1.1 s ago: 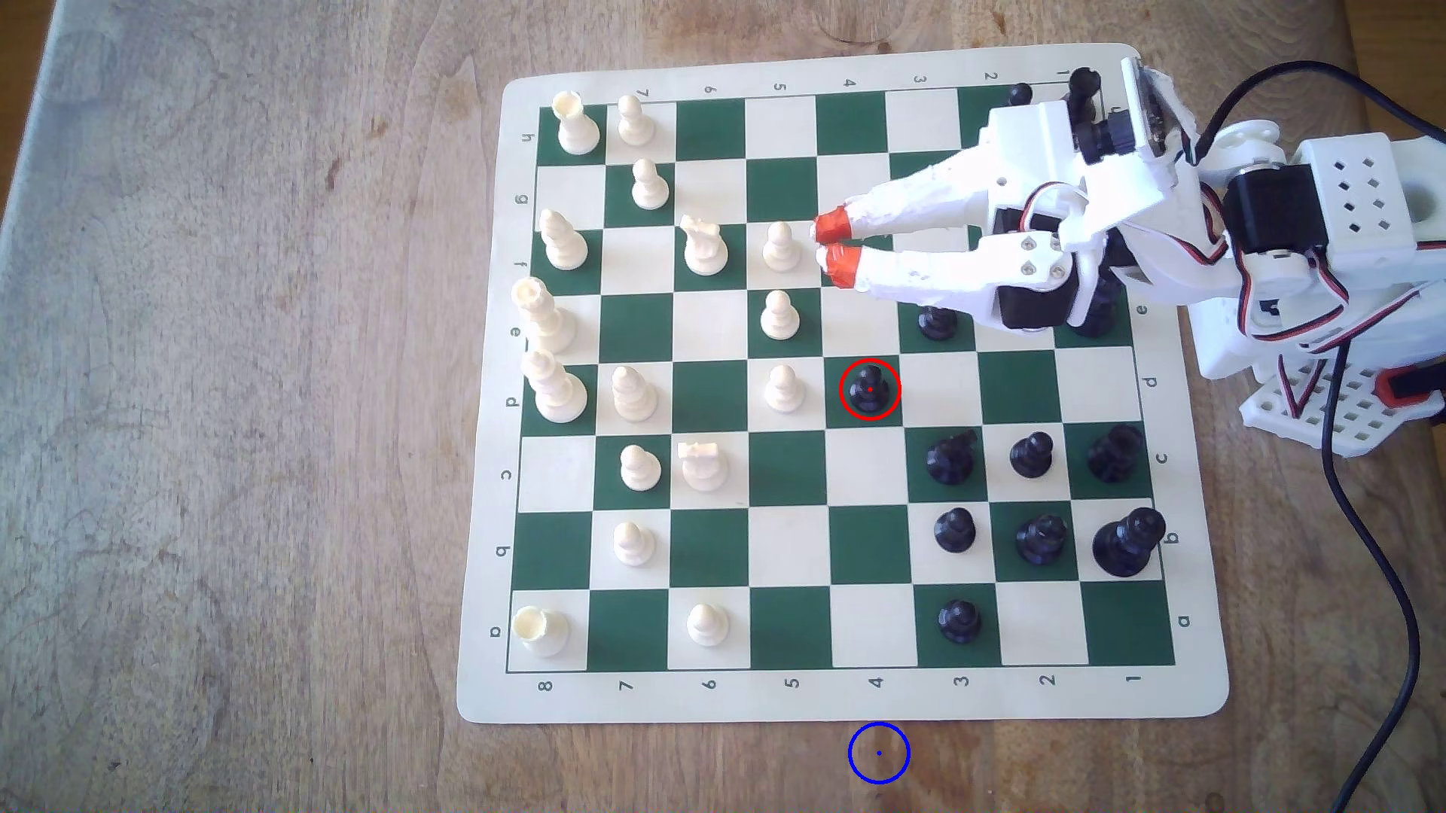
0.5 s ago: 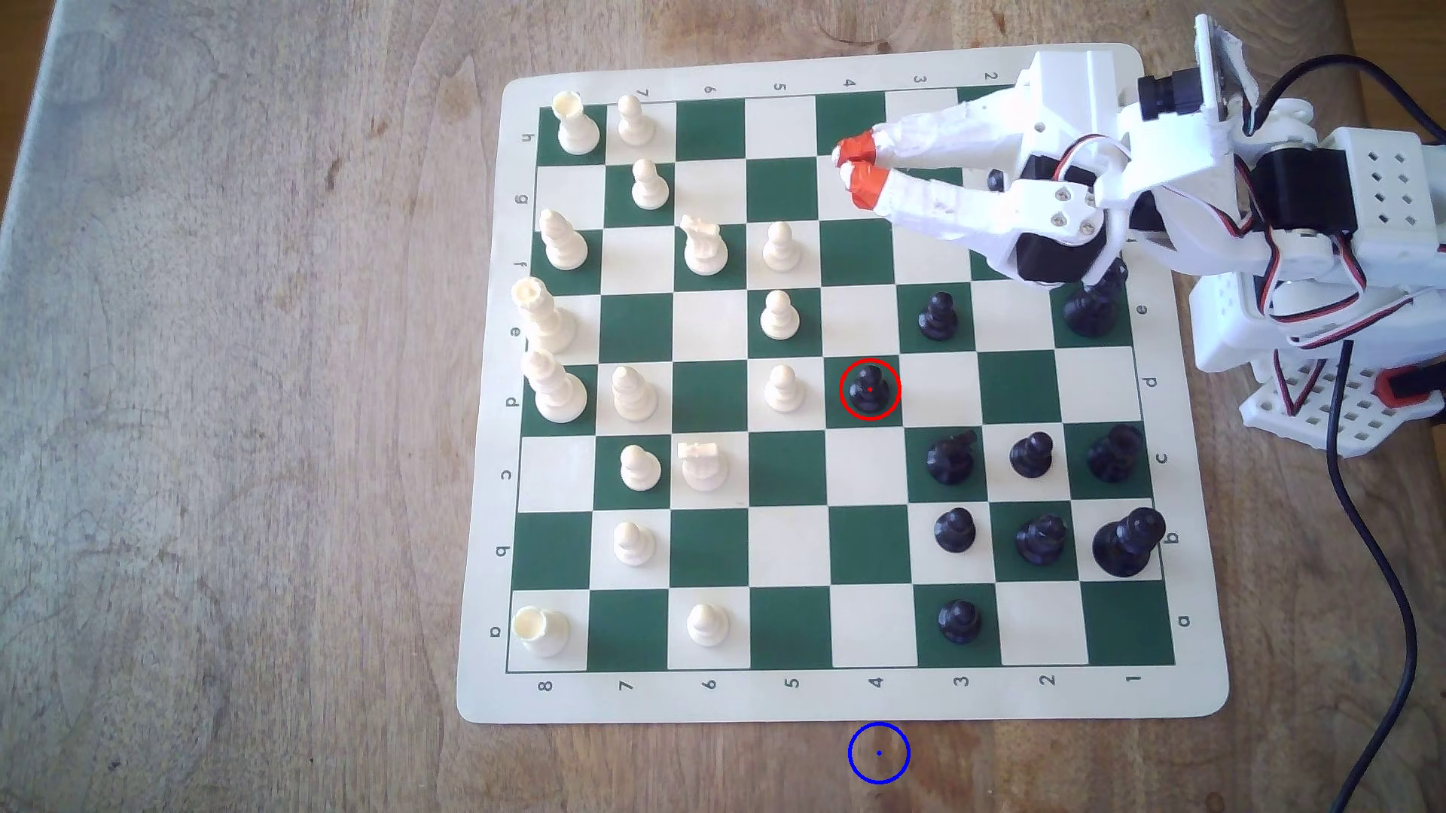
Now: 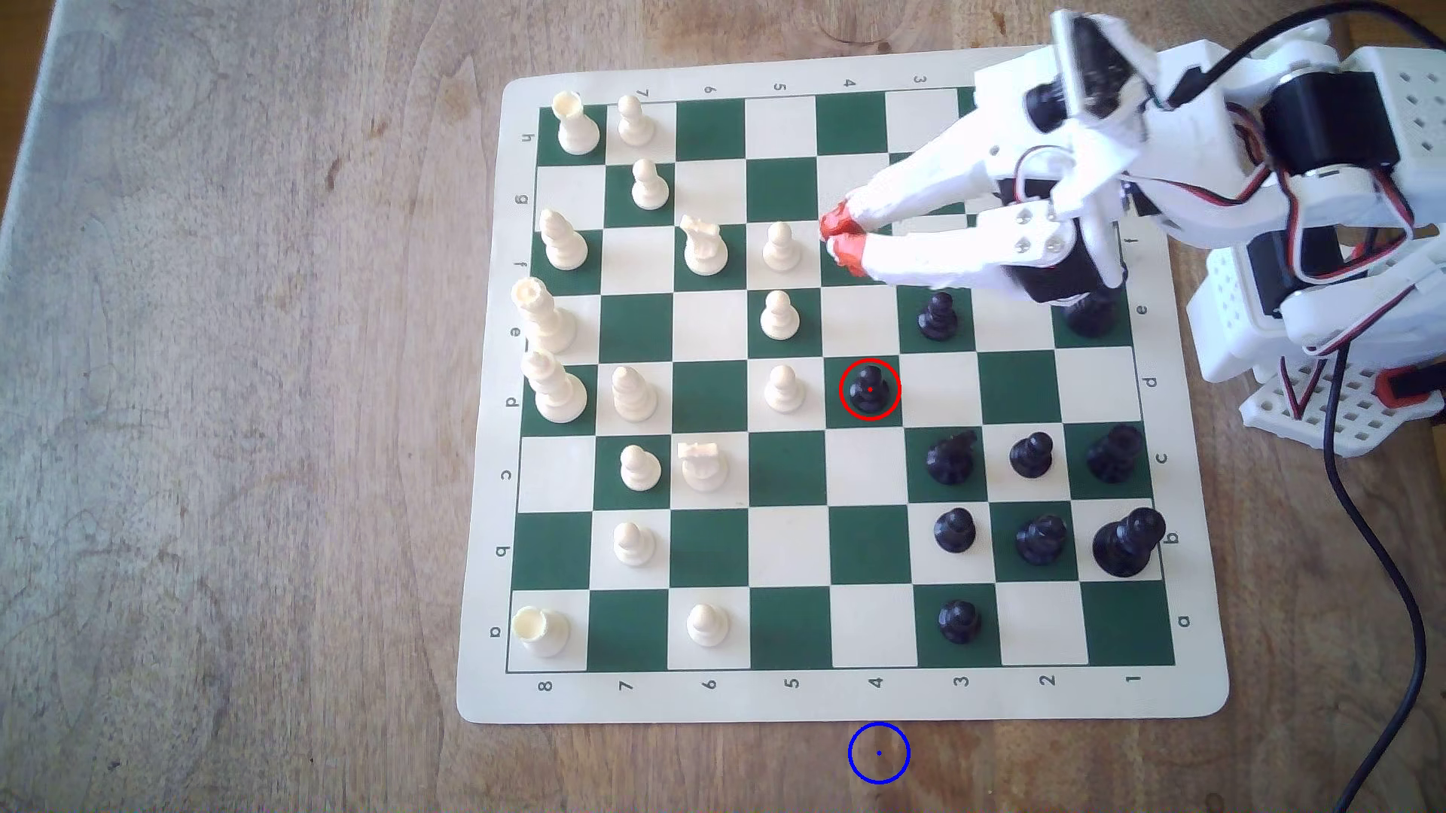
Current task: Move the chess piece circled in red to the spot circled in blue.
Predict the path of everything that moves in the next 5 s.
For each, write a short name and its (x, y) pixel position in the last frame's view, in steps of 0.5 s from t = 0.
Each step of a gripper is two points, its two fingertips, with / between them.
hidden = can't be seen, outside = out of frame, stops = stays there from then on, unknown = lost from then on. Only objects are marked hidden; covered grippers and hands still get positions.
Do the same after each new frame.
black chess pawn: (870, 391) (870, 391) (870, 391) (870, 391) (870, 391) hidden hidden hidden hidden hidden (886, 528)
gripper: (821, 237)/(821, 237) (836, 273)/(838, 285) (880, 292)/(883, 337) (872, 307)/(873, 350) (853, 338)/(853, 380) (858, 353)/(859, 389) (854, 370)/(855, 400) (865, 380)/(866, 401) (845, 390)/(846, 409) (849, 390)/(849, 402) (862, 412)/(864, 425)

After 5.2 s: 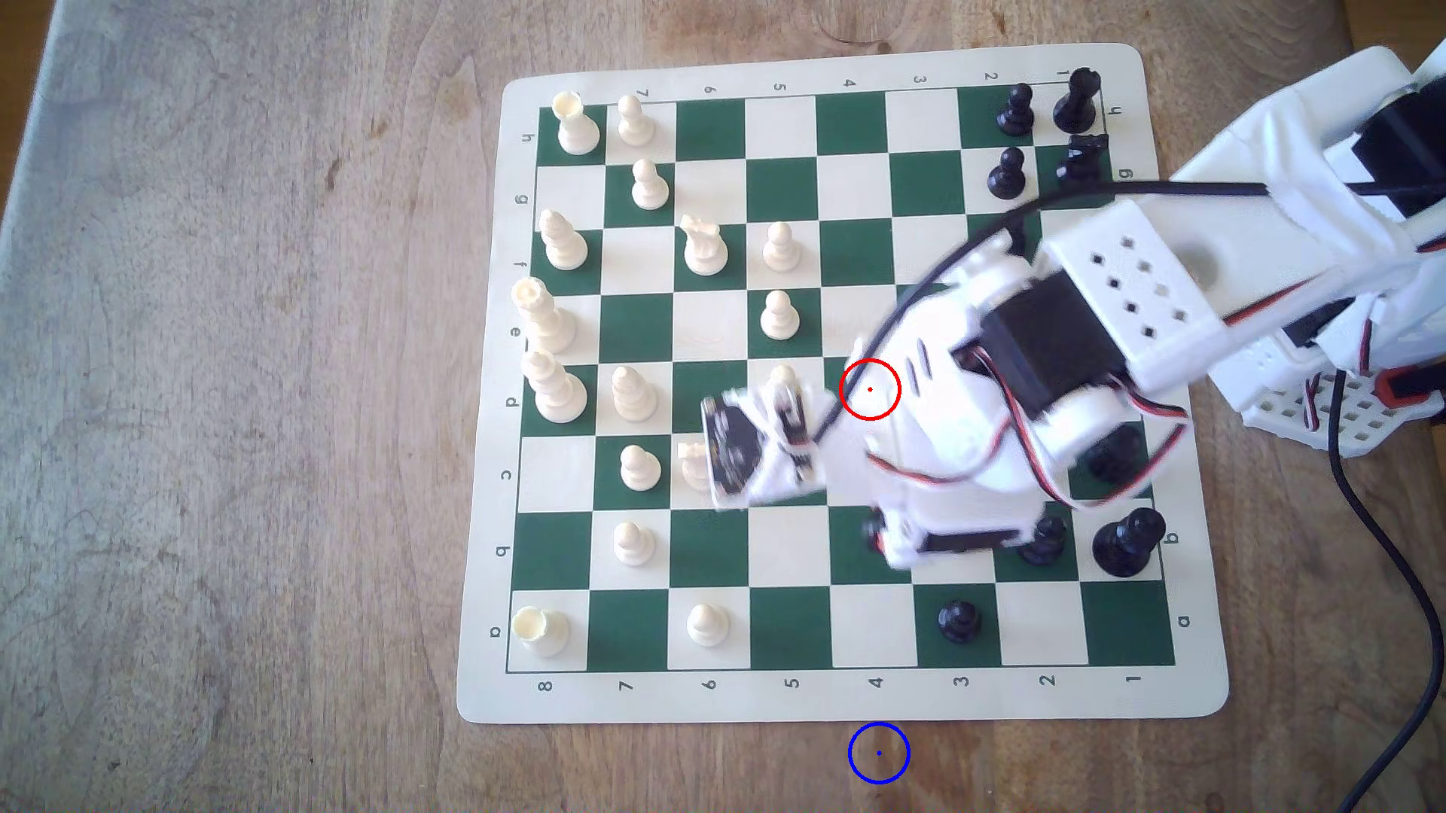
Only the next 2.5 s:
black chess pawn: (886, 528) hidden hidden hidden hidden (877, 759)
gripper: (878, 524)/(884, 538) (863, 724)/(873, 738) (887, 773)/(896, 786) (869, 765)/(879, 777) (872, 754)/(907, 800) (879, 614)/(927, 696)

